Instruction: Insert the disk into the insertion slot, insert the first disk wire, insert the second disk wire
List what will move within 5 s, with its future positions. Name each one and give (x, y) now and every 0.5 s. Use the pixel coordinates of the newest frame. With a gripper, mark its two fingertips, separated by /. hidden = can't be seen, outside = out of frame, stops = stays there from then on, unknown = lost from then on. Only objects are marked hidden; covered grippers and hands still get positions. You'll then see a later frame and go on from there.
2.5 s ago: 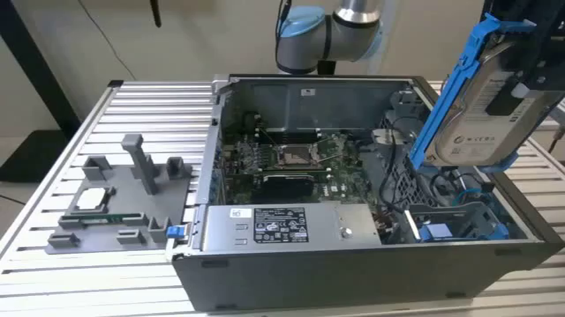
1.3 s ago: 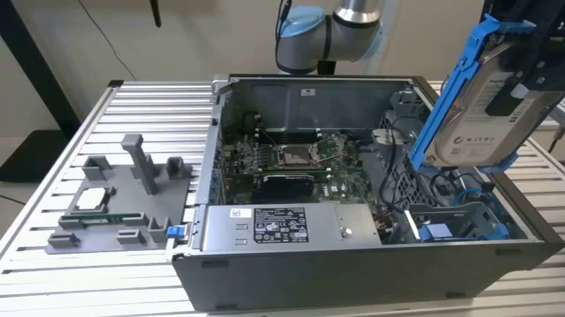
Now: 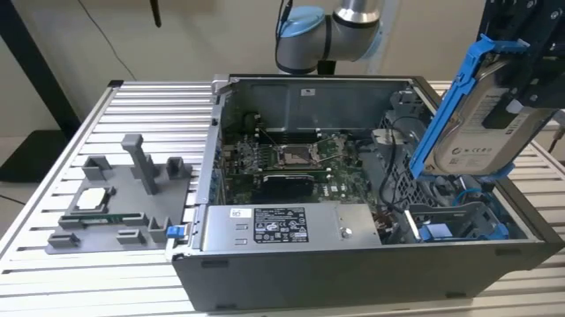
hard disk in blue caddy: (495, 113) (497, 118) (499, 122) (500, 126) (499, 130) (498, 135) (496, 140) (495, 146) (493, 151) (491, 156) (490, 160)
gripper: (484, 121)/(484, 121) (486, 125)/(486, 125) (487, 129)/(487, 129) (488, 132)/(488, 132) (489, 134)/(489, 134) (486, 139)/(486, 139) (485, 143)/(485, 143) (484, 147)/(484, 147) (483, 152)/(483, 152) (482, 157)/(482, 157) (481, 161)/(481, 161)

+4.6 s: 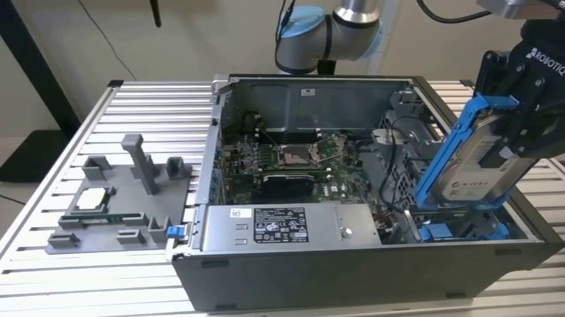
hard disk in blue caddy: (491, 157) (489, 161) (487, 165) (485, 170) (482, 174) (479, 178) (478, 181) (476, 185) (474, 188) (473, 188) (464, 201)
gripper: (481, 158)/(481, 158) (481, 162)/(481, 162) (479, 166)/(479, 166) (477, 170)/(477, 170) (474, 174)/(474, 174) (473, 178)/(473, 178) (471, 181)/(471, 181) (468, 186)/(468, 186) (466, 189)/(466, 189) (466, 189)/(466, 189) (455, 158)/(491, 210)

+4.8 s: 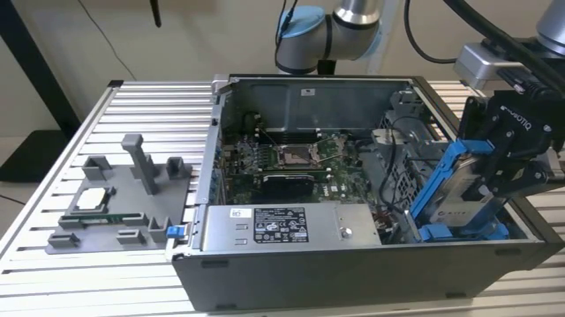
hard disk in blue caddy: (473, 188) (451, 221) (438, 240) stops
gripper: (466, 189)/(466, 189) (455, 158)/(491, 210) (455, 158)/(491, 210) (458, 153)/(495, 205) (460, 149)/(498, 201) (455, 145)/(492, 196) (450, 142)/(485, 192) (444, 140)/(478, 189) (442, 136)/(476, 186) stops

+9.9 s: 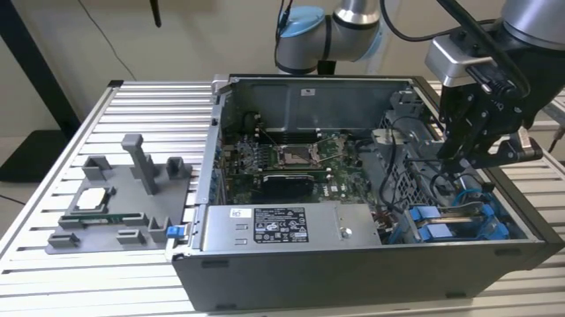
gripper: (437, 133)/(473, 184) (448, 160)/(452, 165) (450, 163)/(450, 163) (450, 163)/(450, 163) (452, 164)/(452, 164) (453, 164)/(453, 164) (455, 165)/(455, 165) (456, 166)/(456, 166) (456, 166)/(456, 166) (455, 167)/(455, 167) (452, 169)/(452, 169)

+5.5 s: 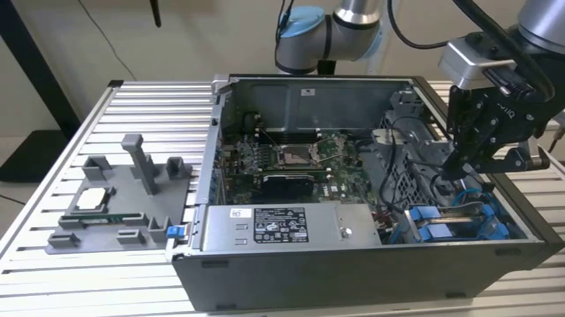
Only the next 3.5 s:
gripper: (454, 171)/(454, 171) (456, 174)/(456, 174) (458, 177)/(458, 177) (460, 179)/(460, 179) (463, 182)/(463, 182) (465, 184)/(465, 184) (468, 188)/(468, 188) (472, 191)/(472, 191)

